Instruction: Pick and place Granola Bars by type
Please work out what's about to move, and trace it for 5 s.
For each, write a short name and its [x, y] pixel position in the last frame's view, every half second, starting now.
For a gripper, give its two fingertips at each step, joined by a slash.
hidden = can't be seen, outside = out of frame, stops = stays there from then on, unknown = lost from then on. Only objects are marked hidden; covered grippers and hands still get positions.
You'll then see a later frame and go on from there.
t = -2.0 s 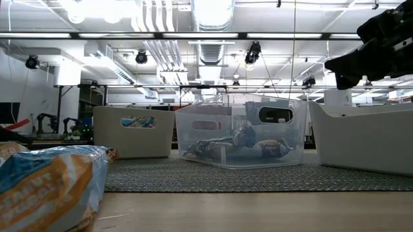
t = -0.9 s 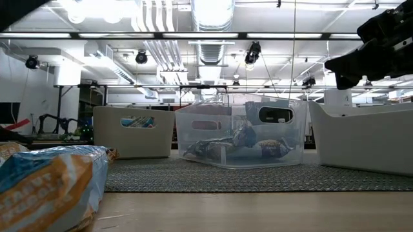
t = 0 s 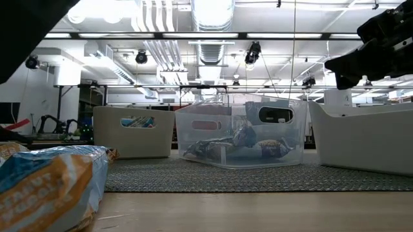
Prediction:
blue and orange granola bar: [8, 161] [8, 161] [8, 161] [8, 162] [1, 164] [19, 99] [29, 59] hidden hidden hidden [365, 6]
robot's left gripper: outside outside outside outside outside [17, 124]/[1, 127] [95, 28]/[81, 32] outside outside outside [360, 5]/outside

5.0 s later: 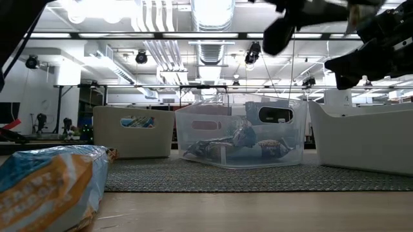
blue and orange granola bar: [365, 6] [365, 29] [367, 40] [368, 51] [369, 52] [355, 107] [350, 124] stops
robot's left gripper: [360, 5]/outside [357, 29]/[363, 21] [358, 58]/[364, 51] [359, 58]/[364, 51] [359, 58]/[364, 50] [352, 65]/[372, 39] [352, 65]/[373, 38] [385, 16]/[385, 15] outside outside outside

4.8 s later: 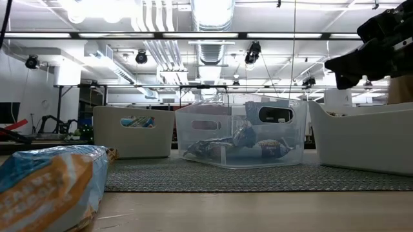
robot's left gripper: outside outside outside outside [124, 50]/[46, 55] [133, 101]/[61, 112] [133, 124]/[64, 135] [127, 146]/[57, 156] [102, 150]/[56, 155] [86, 152]/[63, 154] [72, 153]/[55, 154]

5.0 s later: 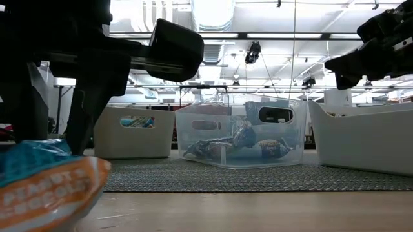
blue and orange granola bar: [45, 188] [159, 59] [235, 7] hidden hidden [392, 23] [405, 53] [399, 63] [400, 66] hidden hidden
robot's left gripper: [72, 153]/[55, 154] [145, 65]/[132, 65] outside outside outside [387, 9]/[391, 2] [405, 43]/[411, 36] [398, 42]/[404, 35] [389, 53]/[406, 31] [399, 37]/[409, 22] outside

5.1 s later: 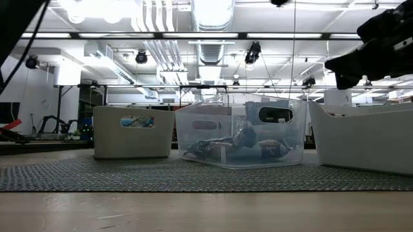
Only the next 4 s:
robot's left gripper: outside outside outside [145, 12]/[145, 12] [131, 25]/[131, 25] [112, 32]/[112, 32] [101, 40]/[101, 40] [90, 46]/[90, 46] [89, 58]/[89, 58]

